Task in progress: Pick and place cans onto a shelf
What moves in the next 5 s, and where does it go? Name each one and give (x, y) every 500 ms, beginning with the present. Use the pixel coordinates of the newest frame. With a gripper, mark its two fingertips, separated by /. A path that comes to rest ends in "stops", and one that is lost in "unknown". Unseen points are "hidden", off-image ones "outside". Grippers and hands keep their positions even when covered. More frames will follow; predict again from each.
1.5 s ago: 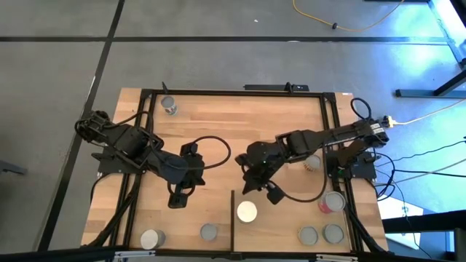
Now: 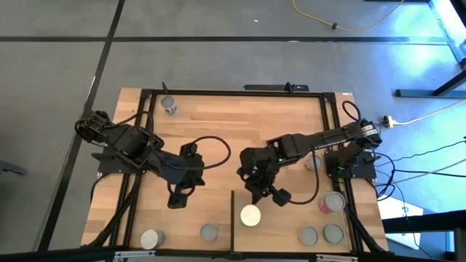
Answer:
can with cream lid: (250, 216) (250, 216) (250, 216) (250, 216) (258, 220) (259, 220) (259, 220) (264, 222) (268, 225) (272, 228) (275, 230)
robot's left gripper: (205, 184)/(205, 184) (214, 199)/(214, 199) (230, 215)/(230, 215) (234, 211)/(234, 211) (245, 217)/(245, 217) (245, 211)/(245, 211) (248, 211)/(248, 211) (255, 216)/(255, 216) (261, 222)/(261, 222) (259, 223)/(259, 223) (266, 229)/(266, 229)
robot's right gripper: (254, 205)/(254, 205) (263, 190)/(262, 189) (280, 180)/(280, 180) (283, 179)/(283, 179) stops

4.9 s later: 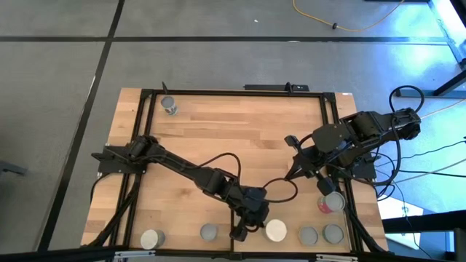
robot's left gripper: (263, 227)/(263, 227) (261, 225)/(261, 225) (233, 213)/(233, 213) (195, 212)/(195, 212) (171, 227)/(171, 227) (155, 240)/(155, 240) (154, 238)/(156, 240) (155, 242)/(158, 244) stops

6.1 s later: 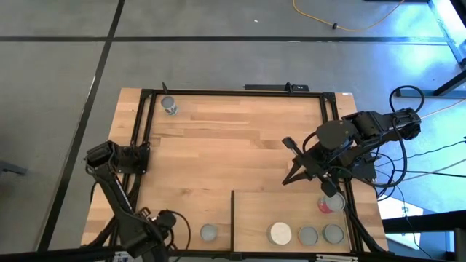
blue can with white lid: hidden (168, 221) (185, 199) (202, 176) (225, 162) (235, 191) (244, 210) (247, 218) (245, 220) (244, 218) (248, 220)
robot's left gripper: (162, 232)/(162, 232) (166, 221)/(166, 221) (179, 198)/(179, 198) (194, 178)/(194, 178) (213, 162)/(213, 162) (223, 191)/(223, 191) (231, 211)/(231, 211) (236, 221)/(236, 221) (235, 221)/(235, 221) (234, 216)/(234, 216) (237, 219)/(237, 219)
robot's right gripper: (284, 185)/(284, 184) (283, 185)/(283, 184) (280, 179)/(279, 179) (282, 164)/(282, 164) (285, 150)/(285, 150) stops

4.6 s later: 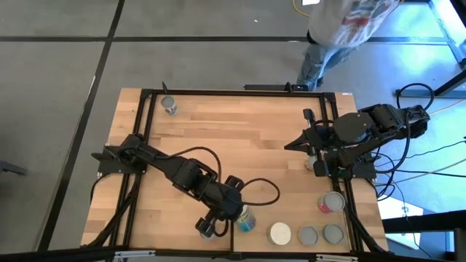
blue can with white lid: (244, 218) (249, 221) (245, 234) (248, 236) stops
robot's left gripper: (233, 216)/(233, 216) (239, 219)/(239, 219) (241, 218)/(239, 221) (243, 209)/(241, 212) (237, 189)/(237, 189) (229, 143)/(229, 143) (215, 119)/(215, 119) (190, 113)/(190, 113) (173, 96)/(174, 98) stops
robot's right gripper: (285, 149)/(285, 148) (285, 149)/(285, 148) (285, 149)/(285, 148) (285, 149)/(285, 148) (285, 150)/(285, 149) (293, 146)/(293, 145) (302, 138)/(302, 138) (305, 134)/(305, 133) (298, 127)/(298, 127) (300, 114)/(300, 114) (301, 113)/(301, 112)

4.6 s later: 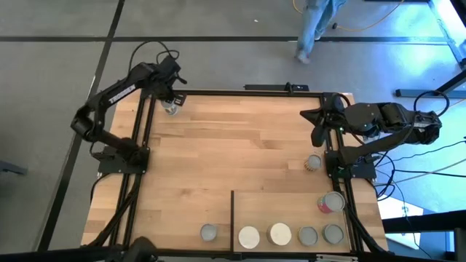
white and green tin can: (169, 106) (169, 106) (169, 106) (169, 106) (169, 106) (169, 106) (169, 106) (169, 106) (172, 103) (175, 100) (189, 95)
robot's left gripper: (170, 99)/(171, 100) (172, 97)/(174, 98) (172, 96)/(173, 97) (172, 97)/(174, 97) (171, 101)/(173, 101) (173, 98)/(175, 98) (173, 99)/(174, 99) (173, 102)/(175, 102) (173, 103)/(174, 103) (170, 104)/(170, 104) (188, 92)/(188, 92)

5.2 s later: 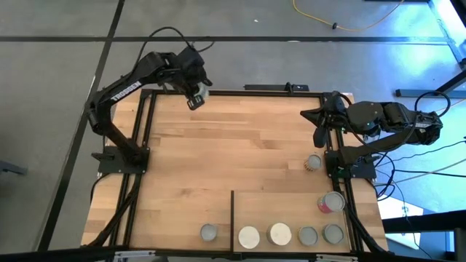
white and green tin can: (199, 92) (218, 105) (242, 124) (250, 154) (254, 156) (252, 161) (250, 167) (249, 167) (249, 167) stops
robot's left gripper: (198, 92)/(198, 92) (213, 109)/(213, 109) (236, 129)/(236, 129) (245, 156)/(245, 156) (246, 155)/(246, 155) (244, 161)/(244, 161) (244, 163)/(244, 163) stops
robot's right gripper: (300, 113)/(301, 113) (301, 111)/(301, 111) (300, 116)/(300, 116) (293, 129)/(293, 128) (274, 142)/(273, 138) (263, 152)/(262, 148) (258, 159)/(257, 156) (257, 157)/(255, 153) (256, 159)/(254, 156) stops

